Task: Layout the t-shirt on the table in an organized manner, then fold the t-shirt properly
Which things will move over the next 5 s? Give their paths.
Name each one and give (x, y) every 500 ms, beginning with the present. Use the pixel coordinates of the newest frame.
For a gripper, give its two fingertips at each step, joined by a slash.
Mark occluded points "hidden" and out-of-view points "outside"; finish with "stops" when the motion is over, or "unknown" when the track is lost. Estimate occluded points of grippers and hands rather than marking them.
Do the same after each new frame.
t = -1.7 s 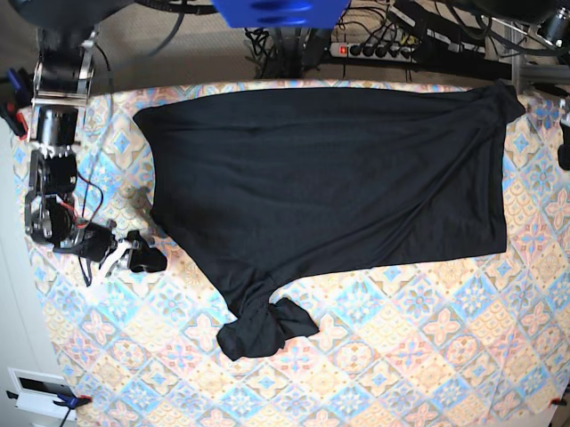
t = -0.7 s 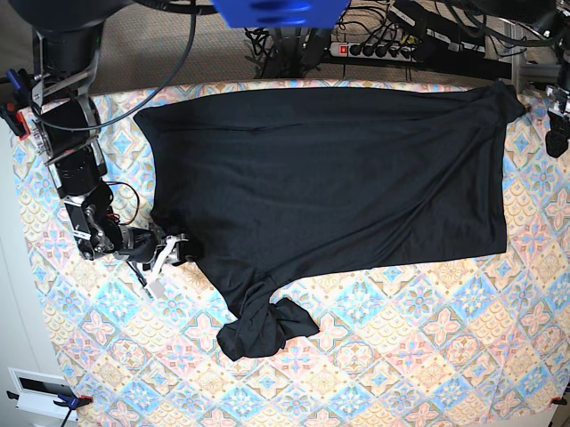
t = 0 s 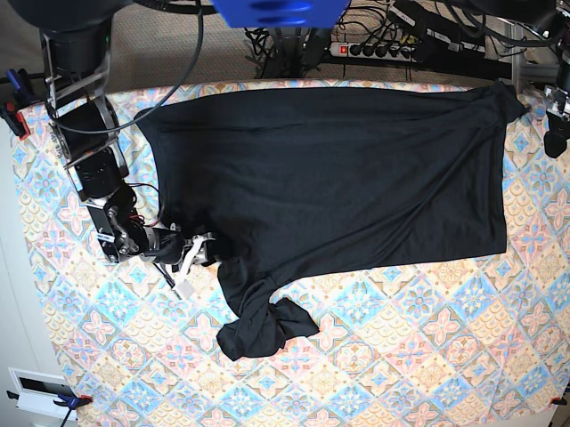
robot's left gripper: (552, 138)/(548, 153) (544, 143)/(539, 158) (524, 197)/(518, 215) (507, 220)/(500, 240) (519, 230)/(524, 252) (560, 261)/outside (529, 232)/(532, 257) (538, 215)/(535, 241) (492, 231)/(484, 255) (514, 210)/(509, 234) (502, 209)/(494, 232)
robot's right gripper: (229, 245)/(216, 249) (223, 245)/(222, 246) (220, 248)/(219, 248) stops

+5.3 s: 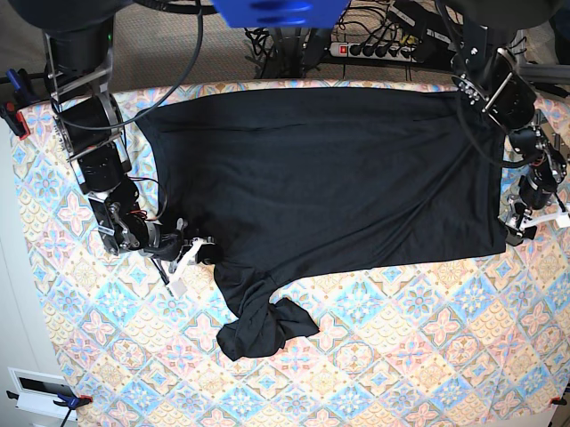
black t-shirt: (321, 187) (321, 187) (321, 187) (321, 187) (319, 187) (319, 187) (319, 186) (315, 190) (316, 191) (313, 184) (311, 180)
robot's left gripper: (496, 209)/(488, 232) (484, 216)/(476, 238) (484, 217)/(475, 240) (479, 222)/(469, 242) (471, 230)/(470, 231) (477, 228)/(476, 229) (503, 225)/(502, 226) (501, 227)/(500, 228) (496, 215)/(495, 215) (494, 199)/(493, 199) (495, 200)/(493, 200)
robot's right gripper: (218, 248)/(217, 249) (217, 248)/(217, 248) (223, 249)/(222, 249) (223, 248)/(222, 248) (223, 248)/(222, 248) (220, 252)/(220, 252) (218, 253)/(217, 253) (208, 266)/(207, 266) (193, 244)/(193, 244) (182, 227)/(181, 227) (186, 228)/(185, 228)

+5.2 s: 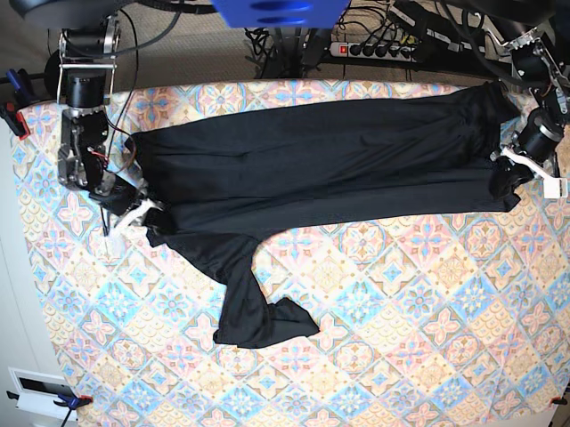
black t-shirt: (310, 179) (305, 175) (301, 173) stops
robot's left gripper: (494, 192)/(492, 192) (481, 170)/(480, 170) (481, 154)/(480, 154) (480, 151)/(478, 151) (498, 165)/(496, 165) (497, 160)/(496, 160) (496, 143)/(478, 146) (498, 146)/(477, 149) (502, 140)/(484, 147) (548, 131)/(536, 143) (548, 126)/(536, 138)
robot's right gripper: (174, 226)/(173, 226) (166, 208)/(165, 208) (168, 199)/(167, 199) (168, 199)/(167, 199) (169, 199)/(168, 199) (169, 199)/(168, 199) (171, 200)/(164, 200) (143, 210)/(134, 208) (126, 245)/(118, 242) (161, 305)/(152, 305) (194, 295)/(184, 293)

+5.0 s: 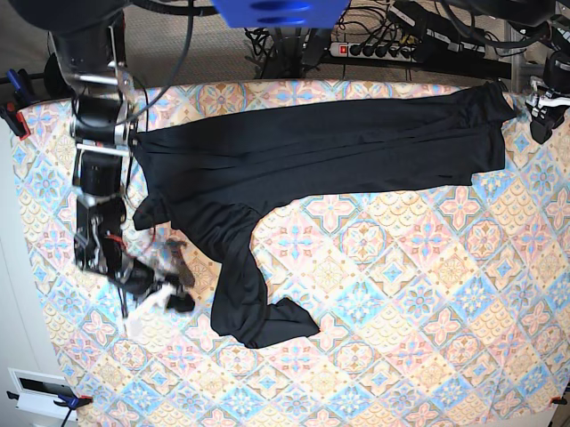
robot's right gripper: (194, 295)/(184, 293) (227, 302)/(216, 300) (212, 341)/(200, 338) (215, 322)/(204, 319) (220, 300)/(208, 297) (239, 292)/(227, 290) (240, 292)/(228, 291) (228, 297)/(216, 294) (224, 288)/(212, 287) (229, 285)/(217, 283) (237, 284)/(225, 282)

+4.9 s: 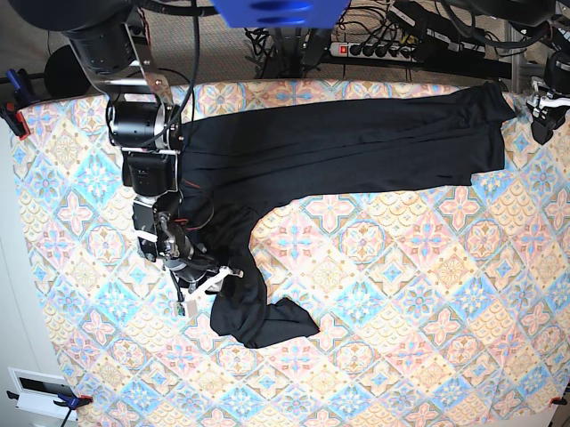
black t-shirt: (302, 170) (302, 170) (302, 170) (302, 170) (303, 167) (304, 165) (306, 162) stops
robot's left gripper: (549, 126)/(537, 139) (555, 121)/(544, 134) (555, 121)/(544, 134) (554, 123)/(543, 136) (554, 123)/(542, 136) (548, 128)/(536, 140) (547, 128)/(535, 140) (540, 134)/(527, 145) (540, 133)/(527, 145) (540, 133)/(527, 145) (540, 138)/(527, 149)
robot's right gripper: (233, 284)/(221, 283) (240, 283)/(228, 282) (235, 278)/(234, 278) (225, 284)/(224, 284) (220, 249)/(219, 249) (218, 225)/(217, 226) (239, 165)/(238, 165) (299, 137)/(299, 137) (315, 141)/(314, 141) (315, 142)/(314, 143) (369, 130)/(357, 143)

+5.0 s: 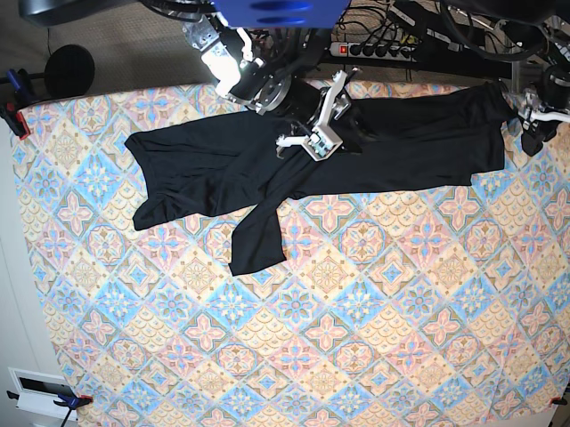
robot's right gripper: (369, 130)/(357, 143) (305, 226)/(291, 232) (261, 250)/(250, 248) (247, 261)/(236, 258) (232, 259)/(221, 256) (233, 255)/(222, 252) (249, 249)/(237, 247) (247, 246)/(246, 246) (252, 258)/(252, 258) (329, 171)/(329, 171) (364, 135)/(364, 135)

